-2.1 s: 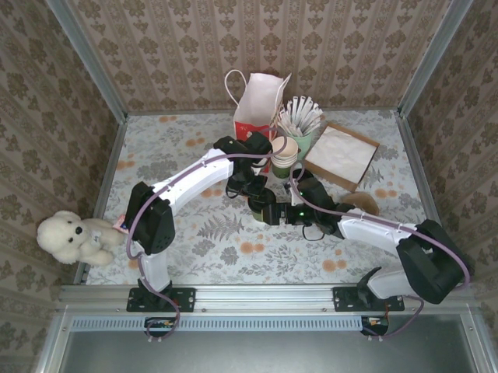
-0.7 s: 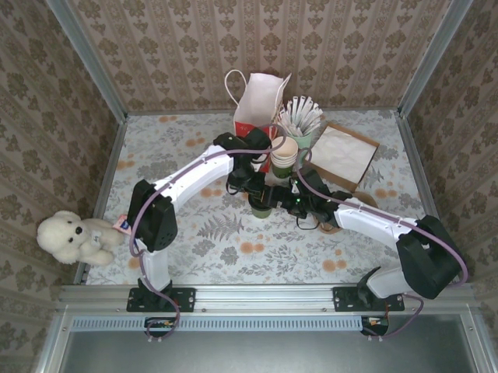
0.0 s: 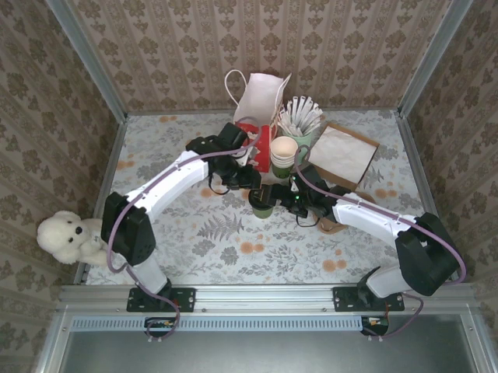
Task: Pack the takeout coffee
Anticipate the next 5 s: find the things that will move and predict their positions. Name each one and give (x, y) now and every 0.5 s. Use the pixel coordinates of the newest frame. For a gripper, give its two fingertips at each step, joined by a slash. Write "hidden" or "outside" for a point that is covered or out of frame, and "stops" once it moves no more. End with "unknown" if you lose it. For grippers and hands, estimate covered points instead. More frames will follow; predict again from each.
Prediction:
green cup with black lid: (262, 203) (262, 203) (262, 203) (262, 203) (261, 202) (261, 202) (261, 202) (262, 202) (264, 203) (277, 203) (309, 192)
robot's left gripper: (250, 187)/(258, 187) (203, 193)/(229, 185) (196, 208)/(221, 198) (204, 207)/(229, 198) (210, 202)/(236, 194) (213, 202)/(239, 194) (213, 202)/(238, 195) (214, 202)/(239, 195) (216, 205)/(241, 198) (219, 201)/(245, 194) (219, 198)/(244, 191)
robot's right gripper: (265, 199)/(286, 207) (264, 197)/(288, 206) (262, 190)/(286, 200) (259, 190)/(283, 200) (248, 195)/(273, 201) (247, 201)/(273, 206) (248, 199)/(273, 204) (252, 198)/(275, 204) (252, 198)/(274, 203) (268, 201)/(289, 205) (301, 188)/(322, 195)

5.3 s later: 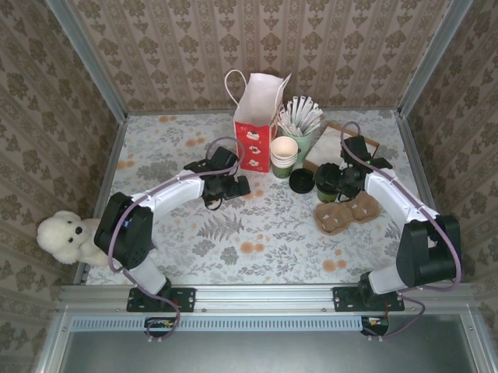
green cup with black lid: (328, 186) (324, 162) (323, 158) (322, 155) stops
red and white paper bag: (258, 124) (258, 124) (258, 124) (258, 124) (258, 124) (258, 124) (258, 124) (258, 124) (256, 125) (242, 133) (217, 159)
cardboard tray of white napkins: (341, 155) (347, 148) (348, 146) stops
robot's left gripper: (217, 198)/(243, 191) (215, 196)/(241, 189) (215, 196)/(240, 188) (218, 194)/(243, 186) (218, 192)/(243, 185) (217, 175)/(243, 167) (237, 139)/(259, 120) (246, 137)/(256, 120) (247, 129)/(249, 126) (219, 139)/(219, 138) (188, 172)/(188, 172)
robot's right gripper: (319, 180)/(338, 189) (317, 155)/(336, 165) (317, 148)/(335, 159) (314, 145)/(333, 157) (314, 143)/(335, 156) (324, 141)/(347, 153) (330, 159)/(355, 171) (334, 163)/(359, 174) (338, 169)/(364, 181) (339, 173)/(366, 183) (331, 179)/(358, 189)

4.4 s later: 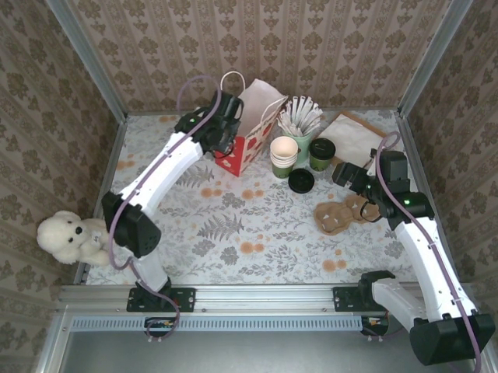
red and white paper bag: (248, 127) (215, 157) (224, 168) (233, 179) (238, 193) (243, 207) (245, 213) stops
brown cardboard cup carrier: (346, 213) (346, 213) (346, 213) (346, 213) (338, 217) (329, 222) (328, 228) (321, 226) stops
robot's left gripper: (227, 133)/(227, 133) (193, 166)/(193, 166) (177, 186)/(177, 186) (209, 192)/(209, 192) (204, 195)/(210, 192) (196, 191)/(214, 182) (192, 182)/(213, 171) (193, 182)/(213, 170) (186, 183)/(206, 171) stops
robot's right gripper: (339, 171)/(366, 183) (333, 176)/(360, 185) (328, 196)/(355, 205) (327, 199)/(353, 207) (317, 211)/(342, 221) (311, 221)/(334, 225) (318, 227)/(335, 231) (306, 218)/(327, 224) (307, 221)/(327, 219) (309, 227)/(327, 223) (309, 230)/(325, 226)

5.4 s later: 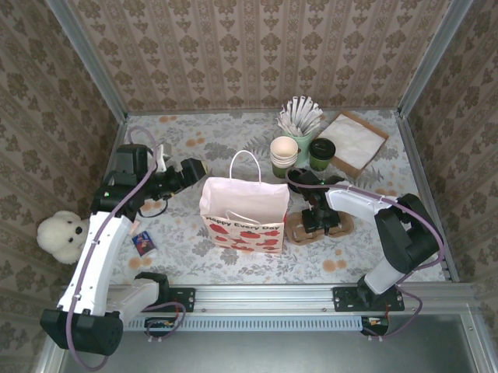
red and white paper bag: (244, 213) (244, 213) (244, 213) (244, 213) (247, 207) (256, 191) (254, 189) (254, 186) (250, 180) (256, 185) (265, 192)
brown cardboard cup carrier: (319, 225) (327, 204) (331, 175) (329, 161) (311, 153) (277, 151) (271, 162) (273, 169) (266, 178) (266, 183) (268, 188)
robot's left gripper: (184, 182)/(204, 170) (180, 170)/(200, 161) (226, 141)/(240, 151) (257, 152)/(258, 159) (251, 146)/(251, 146) (250, 142)/(250, 142) (248, 140)/(248, 140) (245, 135)/(245, 135) (249, 135)/(249, 135) (261, 141)/(261, 141) (264, 142)/(264, 142)
robot's right gripper: (312, 229)/(325, 226) (320, 215)/(331, 213) (325, 161)/(336, 162) (324, 161)/(335, 162) (293, 148)/(302, 149) (258, 152)/(266, 154) (256, 169)/(263, 170) (261, 176)/(268, 176) (259, 182)/(269, 179) (263, 186)/(272, 182) (265, 194)/(274, 191)

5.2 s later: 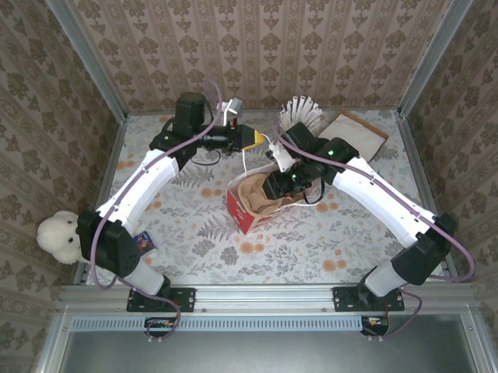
brown cardboard cup carrier: (269, 190) (270, 185) (270, 180) (271, 176) (269, 178) (263, 183) (261, 190) (261, 197) hidden hidden hidden
robot's left gripper: (263, 141)/(263, 141) (260, 139)/(260, 139) (256, 137)/(256, 137) (257, 139)/(257, 139) (255, 136)/(255, 136) (249, 125)/(249, 125) (254, 126)/(254, 125) (231, 131)/(241, 128) (233, 169)/(246, 189) (270, 178)/(277, 197) (283, 192)/(283, 193)
robot's right gripper: (267, 193)/(278, 190) (269, 188)/(280, 186) (268, 183)/(280, 182) (270, 178)/(281, 178) (269, 182)/(281, 181) (268, 188)/(279, 183) (264, 198)/(275, 193) (263, 203)/(274, 199) stops

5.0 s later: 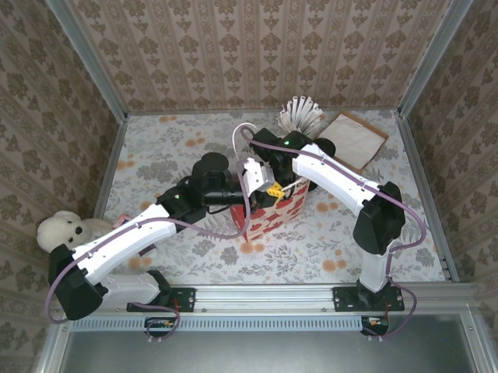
robot's left gripper: (283, 193)/(283, 194) (283, 210)/(283, 211) (277, 193)/(277, 204) (240, 155)/(255, 181) (209, 139)/(235, 148) (225, 143)/(232, 145) (230, 142)/(230, 142) stops

